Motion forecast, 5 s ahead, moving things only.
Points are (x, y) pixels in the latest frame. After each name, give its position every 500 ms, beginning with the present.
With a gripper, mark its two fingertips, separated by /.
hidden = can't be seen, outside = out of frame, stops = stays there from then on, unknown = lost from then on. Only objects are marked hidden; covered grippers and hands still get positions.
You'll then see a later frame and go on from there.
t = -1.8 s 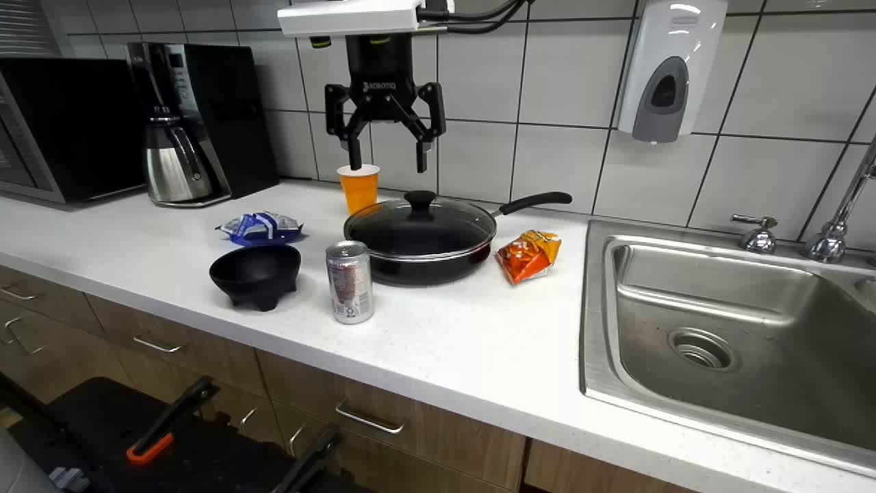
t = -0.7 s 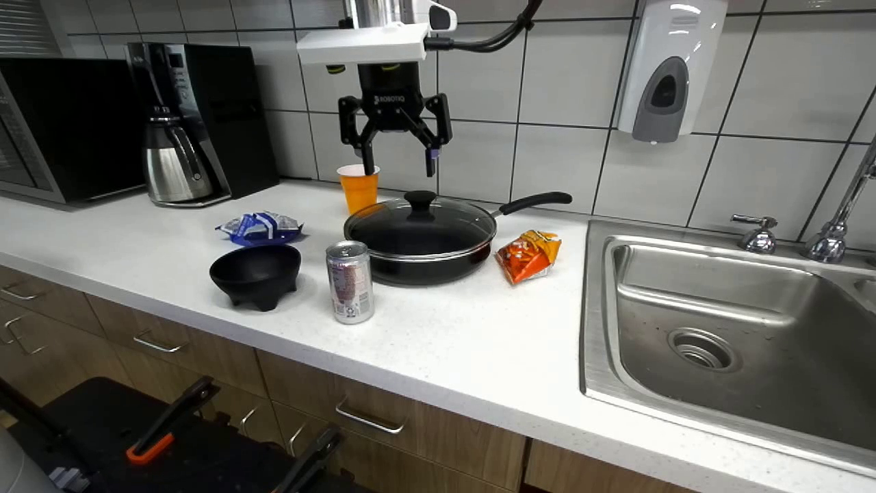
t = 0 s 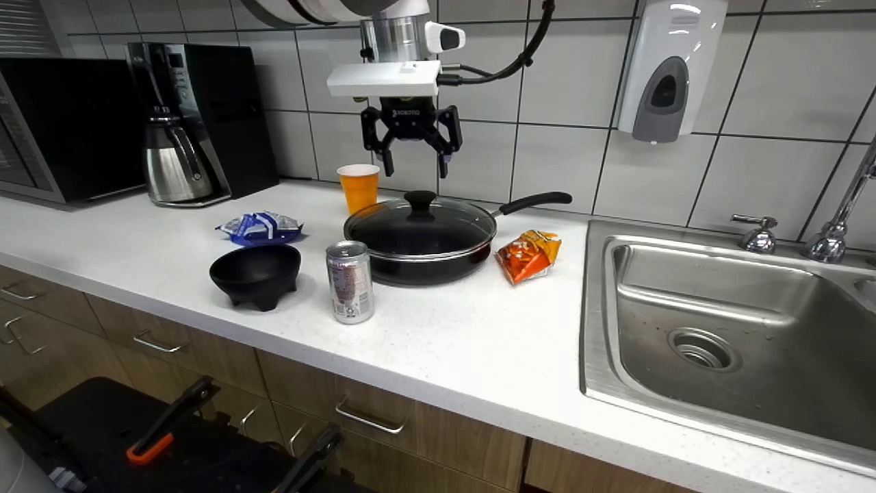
glass lid with black knob: (420, 227) (420, 227) (420, 227) (420, 227) (420, 227) (420, 227) (420, 225) (416, 205) (415, 189) (429, 191) (450, 216)
gripper: (443, 175)/(392, 176) (453, 182)/(405, 181) (447, 192)/(401, 190) (447, 198)/(402, 196) (444, 203)/(398, 200) (441, 204)/(403, 201) (437, 204)/(406, 202) (433, 185)/(401, 184) (434, 160)/(400, 159) (451, 159)/(413, 157) (474, 180)/(431, 177)

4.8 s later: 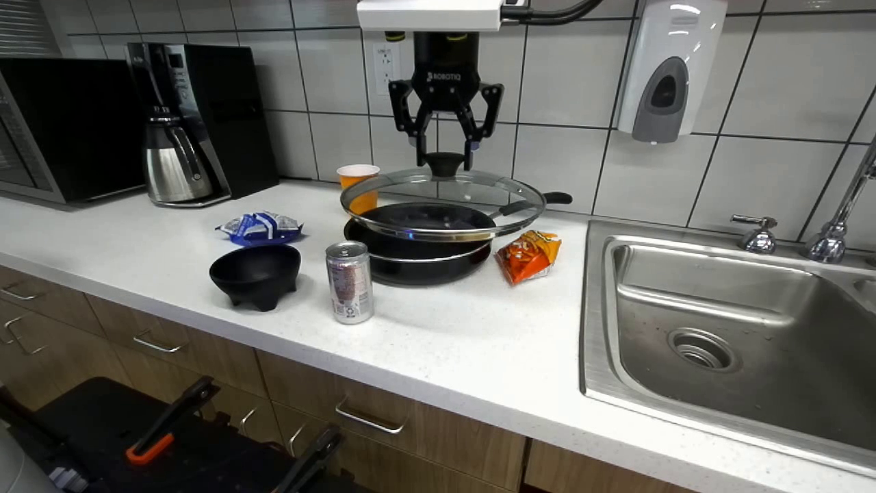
glass lid with black knob: (443, 201) (461, 238) (478, 274) (496, 302) (510, 312) (517, 298) (518, 291) (511, 316) (510, 337) (511, 345) (513, 346)
gripper: (467, 168)/(425, 166) (487, 206)/(440, 201) (505, 236)/(456, 230) (520, 263)/(472, 256) (526, 283)/(480, 275) (536, 259)/(489, 253) (534, 251)/(486, 245) (532, 275)/(482, 265) (534, 296)/(484, 282) (532, 312)/(483, 297) (533, 312)/(486, 297)

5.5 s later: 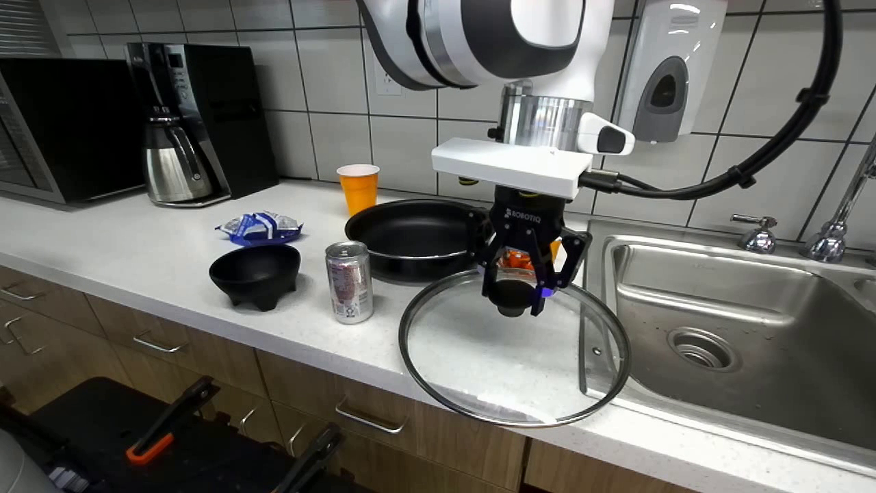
gripper: (535, 313)/(491, 297) (535, 321)/(490, 306) (545, 315)/(491, 297) (574, 269)/(505, 253) (577, 259)/(507, 244) (577, 259)/(507, 244) (580, 258)/(509, 245) (597, 250)/(524, 247) (599, 239)/(532, 244) (585, 231)/(525, 239) (572, 232)/(518, 239)

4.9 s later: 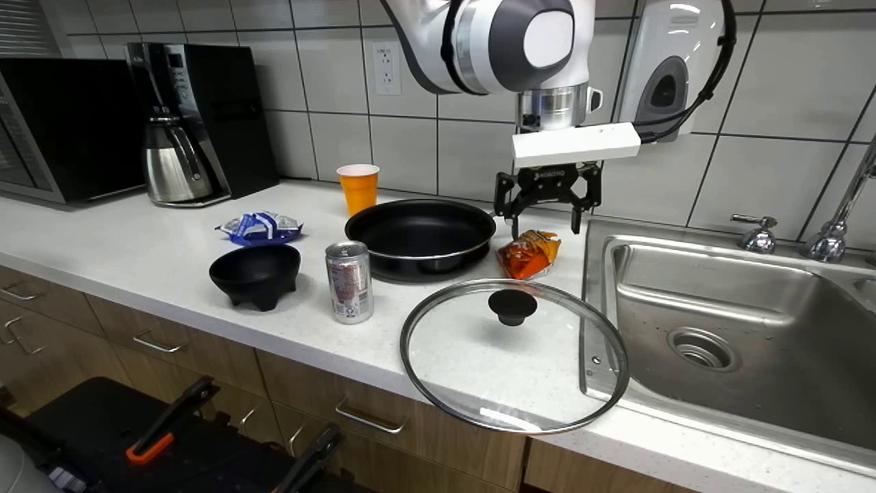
orange chip bag: (528, 256) (528, 256) (528, 256) (528, 255) (533, 255) (544, 243) (546, 223) (531, 204) (505, 198) (471, 203) (459, 220)
gripper: (573, 233)/(518, 240) (568, 234)/(516, 241) (564, 236)/(514, 243) (551, 244)/(526, 247) (539, 247)/(539, 247) (546, 236)/(546, 236) (548, 215)/(548, 215) (534, 193)/(533, 193) (505, 183)/(504, 184) (470, 190)/(470, 190) (462, 210)/(461, 210)

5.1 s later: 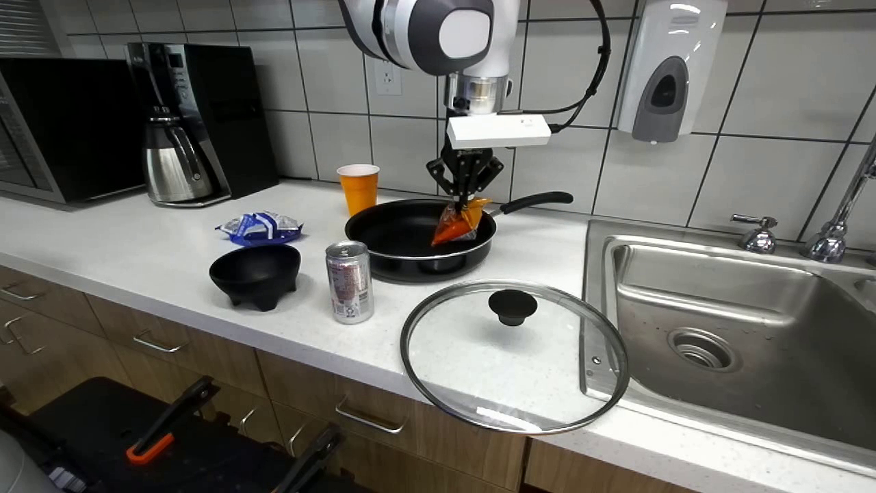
gripper: (461, 213)/(460, 213) (462, 226)/(460, 227) (483, 220)/(455, 224) (491, 204)/(445, 210) (477, 198)/(427, 200) (475, 199)/(426, 201) (475, 199)/(426, 201) (458, 196)/(410, 197) (415, 177)/(370, 179) (361, 163)/(319, 167) (323, 169)/(285, 176)

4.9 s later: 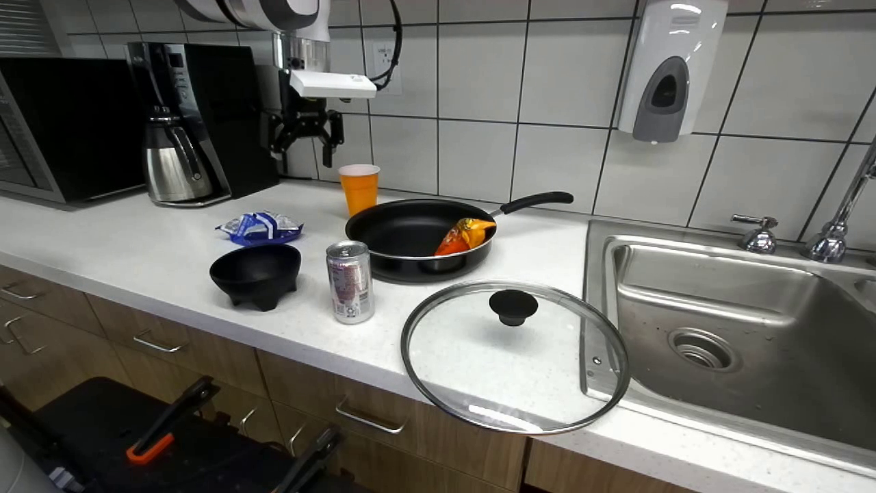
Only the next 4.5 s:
gripper: (326, 167)/(287, 173) (317, 185)/(283, 192) (318, 184)/(284, 192) (309, 185)/(276, 192) (288, 188)/(259, 197) (278, 192)/(253, 202) (271, 194)/(247, 204) (266, 200)/(242, 211) (266, 201)/(242, 212) (267, 210)/(242, 221)

